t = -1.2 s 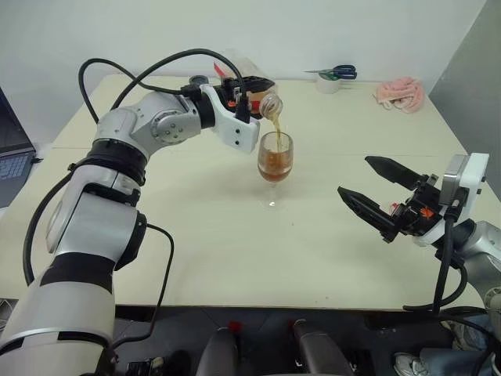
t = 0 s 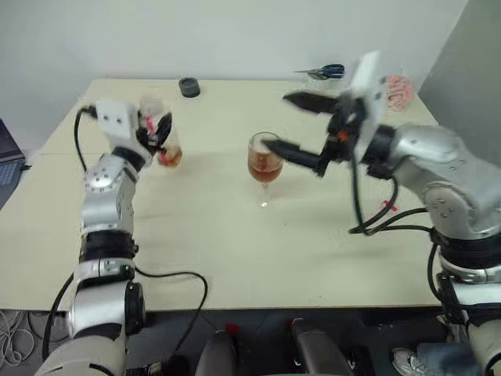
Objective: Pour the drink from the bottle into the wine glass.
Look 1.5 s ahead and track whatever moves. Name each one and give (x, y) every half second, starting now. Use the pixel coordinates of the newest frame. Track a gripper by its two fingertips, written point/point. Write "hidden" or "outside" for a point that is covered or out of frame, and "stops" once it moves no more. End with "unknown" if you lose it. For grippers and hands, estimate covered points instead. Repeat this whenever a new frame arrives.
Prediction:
clear plastic drink bottle: (160, 132) (149, 156) stops
left gripper: (139, 111)/(171, 112) (124, 137)/(157, 135) (119, 148)/(157, 151) (117, 149)/(153, 164)
right gripper: (261, 141)/(283, 97) (232, 155)/(250, 114) (242, 158)/(258, 117) (279, 149)/(295, 112)

